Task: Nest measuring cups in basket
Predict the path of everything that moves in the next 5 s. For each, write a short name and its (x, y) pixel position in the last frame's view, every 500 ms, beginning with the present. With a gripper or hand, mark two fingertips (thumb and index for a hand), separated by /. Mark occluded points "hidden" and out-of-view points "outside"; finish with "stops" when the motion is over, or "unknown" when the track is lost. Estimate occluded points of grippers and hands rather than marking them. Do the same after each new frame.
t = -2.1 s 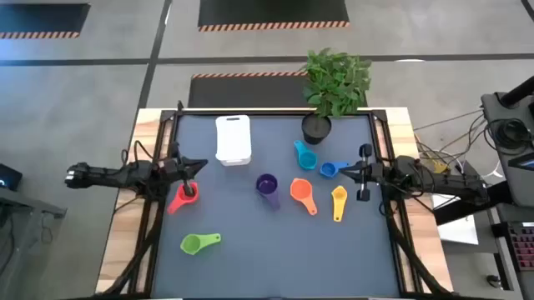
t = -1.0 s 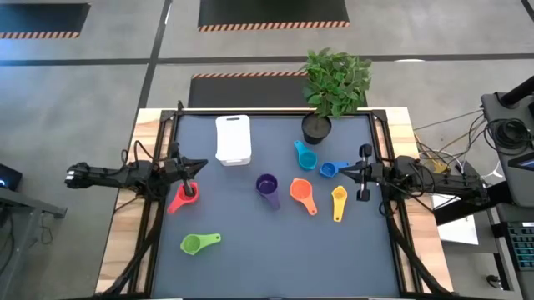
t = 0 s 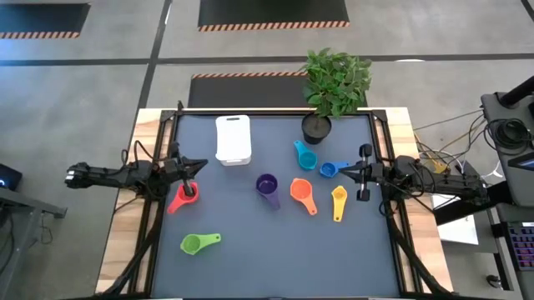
robot's left gripper: (208, 161)/(208, 161) (208, 161)/(208, 161) (205, 158)/(205, 158) (197, 158)/(197, 158) (201, 156)/(201, 156) (224, 159)/(224, 159) (256, 181)/(256, 181) (287, 195)/(287, 198) (301, 197)/(297, 209) (300, 196)/(297, 204) (299, 197)/(298, 200)
robot's right gripper: (338, 172)/(338, 172) (341, 167)/(341, 167) (345, 163)/(345, 163) (354, 158)/(354, 158) (348, 153)/(348, 153) stops

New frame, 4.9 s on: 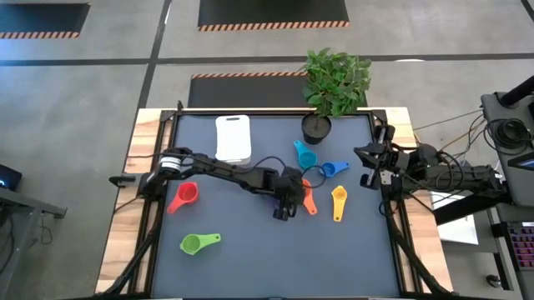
orange measuring cup: (303, 194) (304, 192) (305, 190) (278, 193) (272, 185) (268, 187) stops
robot's left gripper: (299, 197)/(298, 201) (298, 198)/(298, 198) (300, 198)/(300, 198) (270, 198)/(270, 198) (265, 188)/(265, 188) (264, 189)/(263, 191) (264, 187)/(262, 191) (260, 196)/(258, 199) (230, 195)/(230, 199) (198, 195)/(200, 198) (198, 195)/(200, 198)

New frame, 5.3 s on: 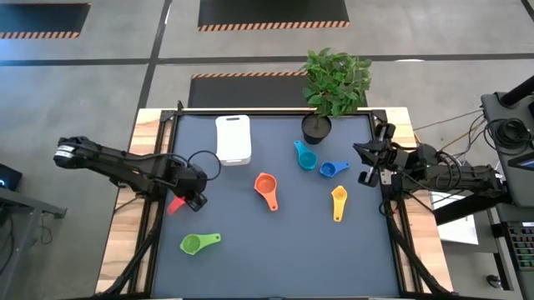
red measuring cup: (184, 196) (184, 196) (184, 196) (184, 196) (184, 196) (184, 197) (184, 198) (184, 200) (223, 191) (250, 186) (261, 187)
robot's left gripper: (193, 195)/(196, 198) (189, 194)/(194, 199) (192, 196)/(196, 200) (196, 196)/(199, 201) (179, 198)/(186, 206) (177, 196)/(186, 204) (187, 196)/(194, 205) (193, 202)/(194, 202) (222, 196)/(222, 196) (258, 188)/(258, 188) (263, 189)/(264, 190)

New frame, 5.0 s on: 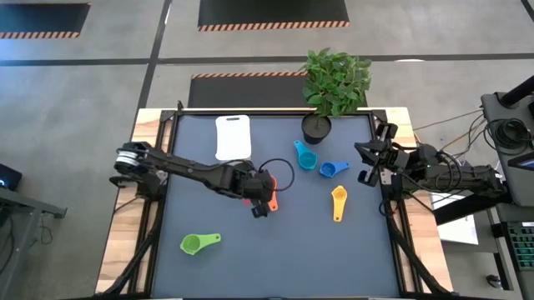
robot's left gripper: (263, 189)/(264, 190) (262, 186)/(264, 189) (270, 184)/(270, 186) (241, 186)/(240, 188) (252, 197)/(252, 199) (241, 189)/(241, 191) (254, 196)/(254, 198) (259, 197)/(258, 199) (252, 202)/(252, 204) (254, 203)/(254, 205) (256, 204)/(256, 206)
robot's right gripper: (346, 146)/(346, 146) (345, 146)/(345, 146) (345, 146)/(345, 146) (345, 146)/(345, 146) (345, 146)/(345, 146) (345, 146)/(345, 146) (345, 146)/(345, 146) (342, 147)/(342, 147) (312, 160)/(312, 160) (300, 178)/(300, 178) (289, 185)/(289, 185)

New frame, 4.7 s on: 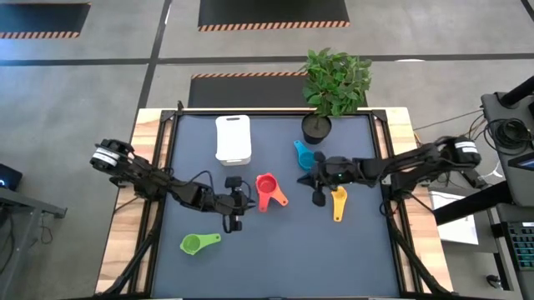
human hand: outside outside outside outside outside outside outside (482, 250)/(484, 238) outside (446, 255)/(451, 244) (444, 248)/(446, 239)
robot's left gripper: (255, 203)/(255, 205) (258, 205)/(258, 207) (261, 205)/(261, 207) (265, 205)/(265, 207) (263, 206)/(263, 208) (270, 210)/(270, 212) (272, 208)/(272, 210) (273, 204)/(273, 206) (273, 202)/(273, 204) (257, 188)/(257, 190) (232, 172)/(233, 175)
robot's right gripper: (296, 181)/(296, 181) (288, 187)/(288, 187) (286, 189)/(286, 189) (282, 195)/(282, 195) (284, 195)/(284, 195) (284, 194)/(284, 193) (280, 196)/(280, 196) (282, 195)/(282, 195) (285, 193)/(285, 193) (292, 181)/(292, 181) (281, 184)/(281, 184)

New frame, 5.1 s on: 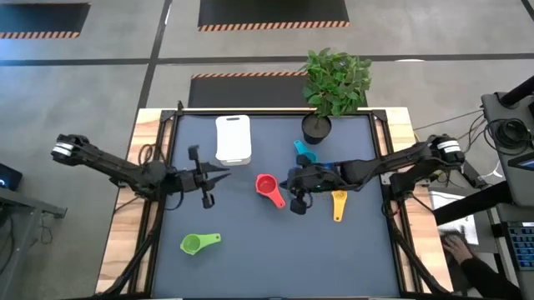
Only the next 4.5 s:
teal measuring cup: (305, 157) (305, 157) (305, 157) (305, 157) (305, 157) (305, 157) (305, 157) (305, 157) (306, 155) (305, 169)
robot's left gripper: (229, 169)/(230, 171) (216, 159)/(217, 162) stops
robot's right gripper: (279, 185)/(279, 185) (284, 199)/(284, 199) (287, 201)/(287, 201) (302, 195)/(302, 195) (318, 186)/(318, 186) (319, 175)/(319, 175) (309, 172)/(311, 165) (301, 168)/(304, 159) (303, 164)/(304, 160) (301, 178)/(301, 178)

